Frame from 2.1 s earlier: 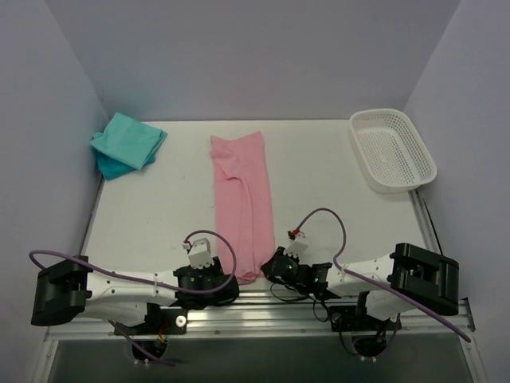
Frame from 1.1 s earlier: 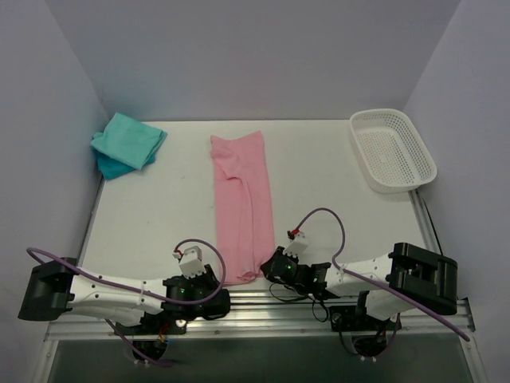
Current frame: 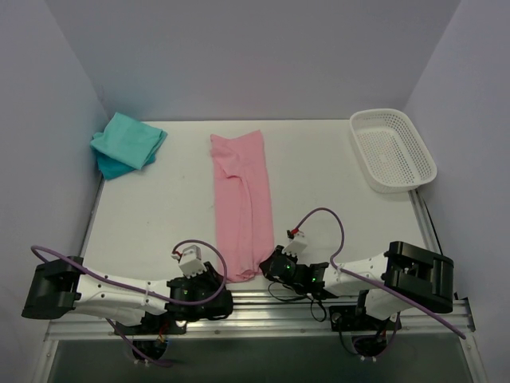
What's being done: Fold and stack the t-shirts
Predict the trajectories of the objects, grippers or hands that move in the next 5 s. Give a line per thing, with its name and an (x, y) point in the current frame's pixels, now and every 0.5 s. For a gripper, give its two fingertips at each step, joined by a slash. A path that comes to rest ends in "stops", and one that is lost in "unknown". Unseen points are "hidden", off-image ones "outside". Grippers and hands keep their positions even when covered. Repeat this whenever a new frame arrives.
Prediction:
pink t-shirt: (242, 206) (242, 206) (241, 205) (241, 206) (241, 208) (246, 212) (245, 206) (244, 198) (244, 191) (243, 179) (243, 173)
robot's left gripper: (215, 280)/(223, 277) (218, 278)/(226, 275) (206, 281)/(217, 276) (213, 275)/(227, 268) (224, 275)/(224, 275) (222, 271)/(222, 271) (221, 255)/(221, 255) (224, 234)/(224, 234) (223, 217)/(223, 217) (232, 191)/(232, 191) (213, 184)/(231, 171)
robot's right gripper: (262, 265)/(263, 265) (260, 264)/(261, 264) (259, 263)/(260, 264) (258, 263)/(260, 264) (260, 265)/(262, 265) (281, 274)/(283, 275) (276, 259)/(278, 259) (272, 229)/(274, 230) (263, 209)/(265, 209) (260, 191)/(262, 191) (252, 160)/(272, 166)

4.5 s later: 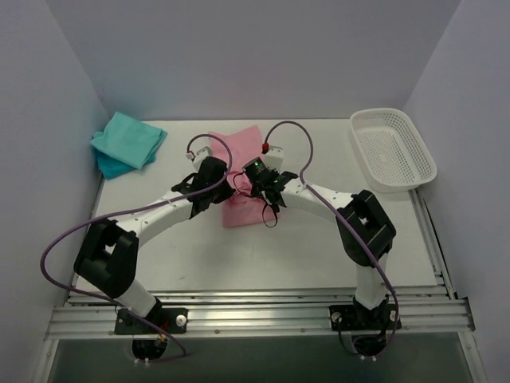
robot's left gripper: (232, 190)/(232, 190) (212, 180)/(230, 167) (200, 144)/(219, 131) (214, 214)/(233, 203) (230, 219)/(247, 206) (232, 227)/(247, 211) (242, 236)/(258, 221) (245, 229)/(259, 212) (240, 226)/(253, 209) (240, 226)/(252, 208) (236, 229)/(246, 213)
robot's right gripper: (260, 189)/(262, 190) (251, 155)/(271, 160) (270, 125)/(292, 133) (283, 186)/(305, 194) (279, 189)/(299, 198) (276, 193)/(293, 200) (273, 196)/(290, 203) (274, 196)/(290, 203) (273, 202)/(289, 209) (278, 207)/(281, 208) (277, 207)/(280, 208)

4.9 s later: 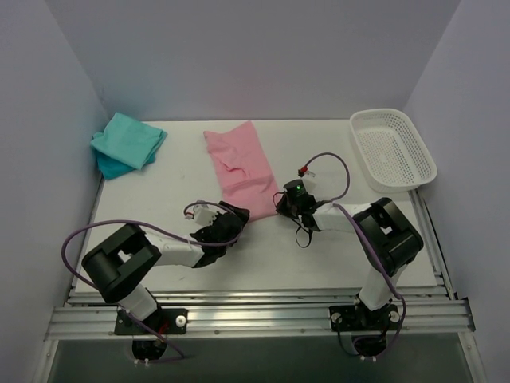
pink t-shirt: (242, 173) (243, 172) (246, 171) (250, 180) (248, 204) (248, 198) (247, 189) (250, 185) (251, 182) (253, 176) (254, 173)
robot's left gripper: (236, 229)/(246, 212) (237, 224)/(243, 213) (235, 219)/(235, 219) (238, 229)/(238, 229) (231, 256)/(231, 256) (226, 227)/(226, 227) (211, 194)/(211, 194) (221, 180)/(221, 180) (223, 168)/(223, 168) (225, 163)/(225, 163) (231, 162)/(231, 162)
robot's right gripper: (277, 207)/(280, 208) (276, 207)/(279, 208) (277, 207)/(279, 208) (277, 221)/(278, 222) (282, 234)/(283, 234) (275, 215)/(277, 216) (261, 179)/(263, 180) (272, 171)/(273, 172) (271, 163)/(272, 163) (269, 154)/(271, 155) (280, 162)/(282, 163)

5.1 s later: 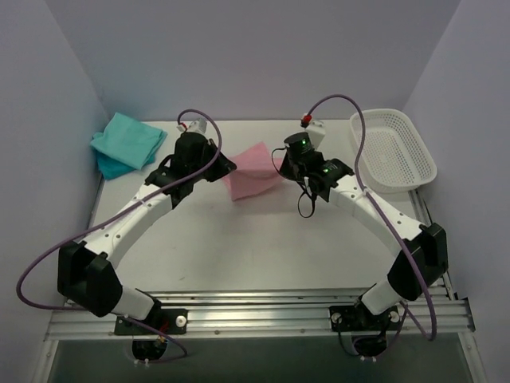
pink t-shirt: (254, 172) (255, 177) (252, 173) (252, 173) (252, 173) (252, 173) (253, 174) (253, 169) (225, 154) (208, 151) (194, 145)
robot's left gripper: (234, 165)/(234, 165) (231, 164)/(231, 164) (217, 145)/(227, 132) (207, 129)/(218, 114) (199, 175)/(213, 161) (217, 183)/(233, 171) (235, 179)/(235, 179) (236, 176)/(236, 176) (209, 145)/(209, 145) (191, 145)/(191, 145) (179, 138)/(179, 138)
robot's right gripper: (285, 163)/(286, 163) (275, 156)/(277, 156) (260, 134)/(282, 144) (269, 111)/(293, 121) (286, 150)/(312, 160) (301, 147)/(328, 159) (313, 155)/(341, 167) (317, 161)/(345, 174) (312, 171)/(340, 183) (310, 177)/(337, 187) (307, 180)/(334, 189)

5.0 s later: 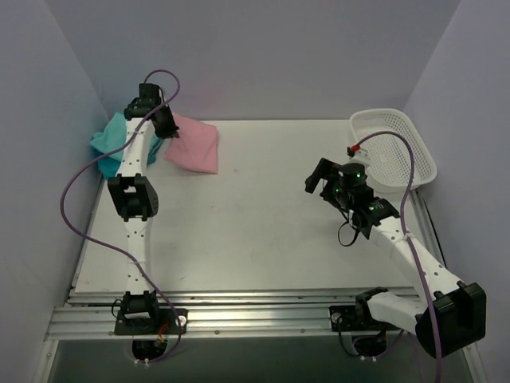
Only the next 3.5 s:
pink t-shirt: (193, 144) (158, 138) (135, 132) (129, 135) stops
robot's left gripper: (177, 136)/(177, 136) (141, 131)/(141, 131) (111, 121)/(111, 121) (106, 137)/(109, 135) (92, 145)/(109, 130) (82, 151)/(100, 134) (117, 136)/(144, 119) (123, 200)/(152, 188)
robot's right gripper: (307, 181)/(334, 190) (304, 186)/(330, 195) (298, 187)/(325, 195) (298, 188)/(325, 195) (298, 189)/(324, 196) (299, 189)/(326, 196) (299, 191)/(327, 198) (305, 192)/(334, 199)

